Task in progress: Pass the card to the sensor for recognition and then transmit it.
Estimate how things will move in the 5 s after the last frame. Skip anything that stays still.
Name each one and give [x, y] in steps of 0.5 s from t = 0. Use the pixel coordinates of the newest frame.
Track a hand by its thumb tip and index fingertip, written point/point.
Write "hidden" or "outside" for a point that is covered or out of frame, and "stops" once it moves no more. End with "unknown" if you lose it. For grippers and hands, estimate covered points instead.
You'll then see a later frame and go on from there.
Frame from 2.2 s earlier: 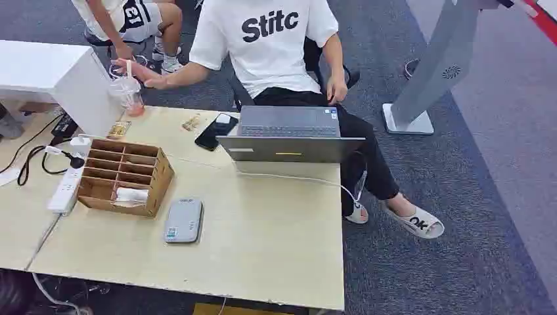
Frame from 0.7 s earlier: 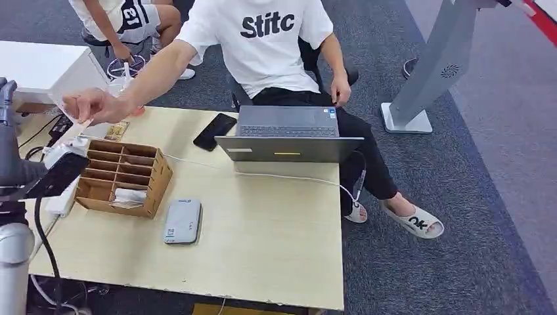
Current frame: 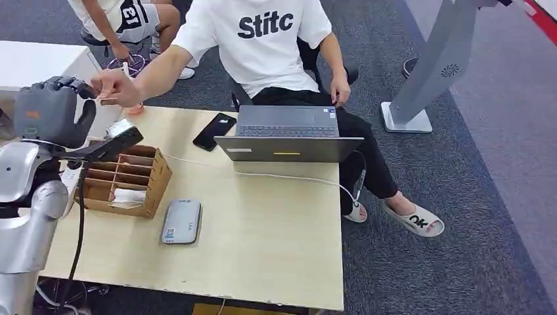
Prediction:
gold printed card: [106, 98] [130, 126] [171, 164] [175, 188] [179, 212] [169, 204] [138, 163] [119, 124] [137, 113] [173, 126] [172, 125]
left robot hand: [91, 101]/[94, 91] [123, 130]/[127, 121] [164, 168]/[169, 159] [170, 192]/[174, 183] [176, 216]/[180, 207] [163, 209]/[168, 199] [131, 169]/[133, 159] [113, 135]/[112, 118] [126, 133]/[119, 96] [147, 154]/[133, 93] [141, 177]/[142, 124]
human hand on the left: [101, 102]/[99, 95] [187, 102]/[190, 102] [293, 101]/[301, 112] [294, 103]/[302, 114] [294, 106]/[302, 115] [246, 104]/[244, 105] [154, 120]/[146, 121] [116, 119]/[121, 133] [132, 111]/[133, 122] [172, 136]/[163, 140] [170, 135]/[163, 141]

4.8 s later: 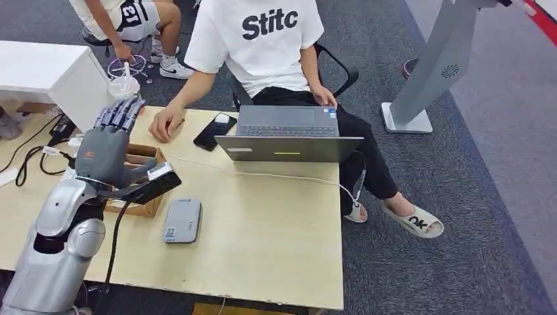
left robot hand: [154, 161]/[142, 101] [121, 200]/[143, 158] [105, 217]/[119, 169] [101, 227]/[109, 175] [105, 228]/[113, 176] [100, 227]/[106, 176] [94, 225]/[96, 174] [104, 218]/[105, 168] [110, 216]/[112, 165] [117, 219]/[118, 171] [116, 209]/[118, 195]
human hand on the left: [171, 136]/[163, 141] [170, 135]/[164, 141] [170, 135]/[164, 141] [170, 135]/[164, 141] [170, 135]/[164, 141] [167, 140]/[157, 143] [162, 151]/[139, 148] [162, 152]/[139, 148] stops

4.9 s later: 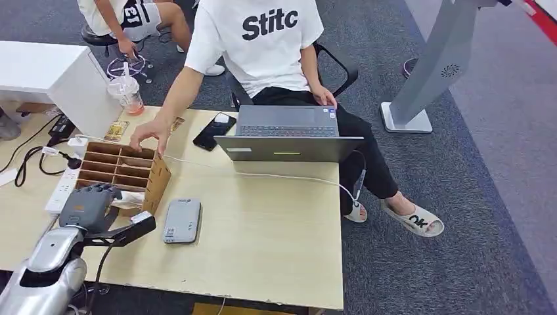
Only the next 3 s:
thin brown card: hidden [126, 204] [126, 204] [112, 185] [92, 166] [44, 130] [9, 103]
left robot hand: [116, 210]/[118, 194] [116, 204]/[117, 197] [116, 204]/[117, 196] [103, 182]/[108, 173] [82, 163]/[86, 155] [37, 131]/[39, 122] [0, 106]/[2, 94]
human hand on the left: [160, 156]/[138, 150] [160, 156]/[138, 150] [160, 156]/[138, 150] [150, 151]/[129, 147] [101, 136]/[88, 141] [57, 136]/[62, 146] [12, 104]/[15, 112]

